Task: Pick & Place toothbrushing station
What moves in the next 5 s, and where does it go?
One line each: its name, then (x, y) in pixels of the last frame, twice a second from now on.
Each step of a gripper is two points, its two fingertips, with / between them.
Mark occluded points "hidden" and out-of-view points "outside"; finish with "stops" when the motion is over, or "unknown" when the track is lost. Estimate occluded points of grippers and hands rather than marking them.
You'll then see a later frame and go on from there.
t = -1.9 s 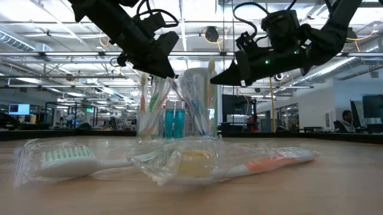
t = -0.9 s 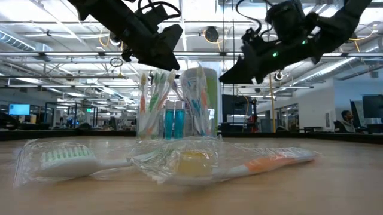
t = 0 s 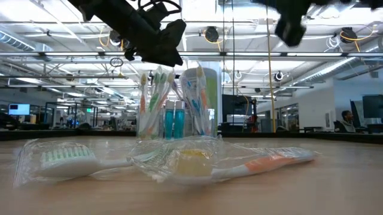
robot's right gripper: outside/(252, 3) (295, 18)/(296, 34) outside outside (372, 126)/(375, 134) outside outside outside outside outside outside

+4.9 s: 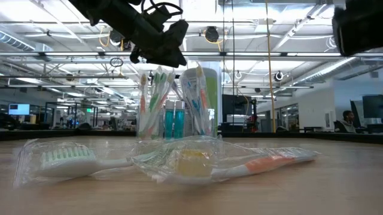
small blue mouthwash bottle: hidden hidden hidden hidden hidden hidden hidden hidden (211, 67) (193, 72) (178, 93)
robot's left gripper: (179, 65)/(186, 63) (180, 65)/(186, 63) (180, 65)/(187, 63) (180, 65)/(187, 63) (180, 65)/(186, 63) (180, 65)/(187, 63) (180, 65)/(187, 63) (180, 65)/(187, 63) (179, 48)/(185, 46) (164, 10)/(169, 7) (163, 13)/(168, 10)
robot's right gripper: outside (378, 35)/outside outside outside outside outside outside (306, 88)/(309, 99) (221, 61)/(223, 66) (191, 51)/(195, 54) (179, 77)/(184, 79)

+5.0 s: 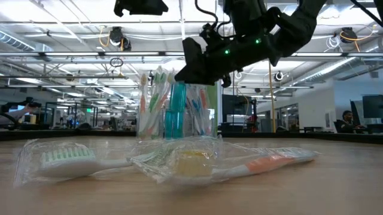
small blue mouthwash bottle: (178, 93) (185, 108) (189, 118) stops
wrapped green toothbrush: (108, 160) (108, 160) (108, 160) (108, 160) (108, 160) (108, 160) (108, 160) (108, 160) (108, 160) (116, 160) (133, 131)
robot's left gripper: (163, 13)/(168, 10) (163, 13)/(168, 10) (163, 13)/(168, 10) (163, 13)/(168, 10) (166, 13)/(170, 8) (146, 43)/(147, 32) (156, 74)/(158, 56) (175, 81)/(182, 73) (162, 130)/(167, 129) (150, 152)/(153, 152) (141, 166)/(141, 169)
robot's right gripper: (179, 77)/(184, 79) (184, 93)/(188, 94) (186, 99)/(193, 100) (186, 95)/(194, 95) (203, 72)/(208, 73) (217, 61)/(220, 63) (248, 40)/(237, 50) (267, 31)/(251, 44) (286, 71)/(270, 81) (280, 62)/(264, 73) (280, 62)/(264, 73)

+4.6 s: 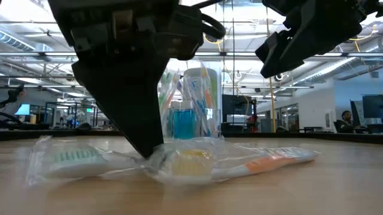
wrapped green toothbrush: (119, 159) (136, 124) (154, 88) (166, 56) (154, 46) (130, 51) (146, 65) (151, 75) (155, 85) (159, 93) (154, 97)
robot's left gripper: (152, 160)/(156, 162) (138, 162)/(138, 163) (153, 68)/(153, 69) (157, 56)/(157, 57) (147, 38)/(146, 38) (126, 45)/(126, 45) (140, 61)/(140, 61) (147, 72)/(147, 72) (151, 86)/(150, 86) (157, 86)/(155, 87) (160, 88)/(147, 95)
robot's right gripper: (279, 62)/(264, 73) (280, 62)/(264, 73) (280, 62)/(264, 73) (280, 62)/(264, 73) (280, 62)/(265, 74) (268, 46)/(256, 61) stops

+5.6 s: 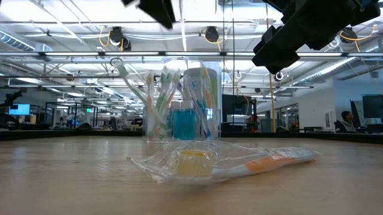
wrapped green toothbrush: (142, 97) (142, 97) (142, 97) (142, 97) (142, 97) (143, 98) (145, 102) (155, 93) (158, 99) (161, 103) (161, 102)
robot's left gripper: (175, 26)/(171, 32) (125, 18)/(132, 17) (124, 48)/(132, 44) (112, 71)/(121, 63) (123, 84)/(132, 77) (134, 87)/(142, 81) (142, 86)/(143, 85) (160, 68)/(160, 67) (167, 77)/(168, 77) (172, 92)/(174, 90) (170, 93)/(175, 91)
robot's right gripper: (269, 47)/(255, 61) (269, 47)/(255, 61) (264, 40)/(250, 55) (263, 39)/(250, 54) (261, 34)/(247, 49) (260, 35)/(246, 49) (260, 35)/(246, 49) (260, 35)/(246, 49) (260, 35)/(246, 49) (242, 32)/(232, 45) (229, 48)/(216, 59)

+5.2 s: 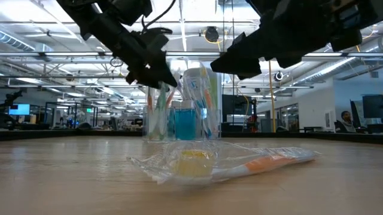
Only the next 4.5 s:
wrapped orange toothbrush: (224, 163) (224, 163) (226, 162) (228, 160) (223, 105) (214, 35) (213, 37) (194, 71) (192, 88) (197, 97)
robot's left gripper: (169, 91)/(176, 87) (156, 73)/(162, 65) (148, 70)/(154, 60) (148, 69)/(154, 58) (145, 52)/(147, 35) (143, 34)/(142, 16) (144, 34)/(142, 17) (145, 34)/(143, 20) (144, 35)/(142, 21) (142, 38)/(140, 23)
robot's right gripper: (234, 53)/(214, 67) (225, 51)/(199, 72) (252, 154)/(208, 157) (241, 188)/(222, 182) (213, 139)/(211, 139) outside (202, 16)/(202, 16) (183, 46)/(183, 46) (181, 66)/(181, 66) (197, 71)/(197, 71)

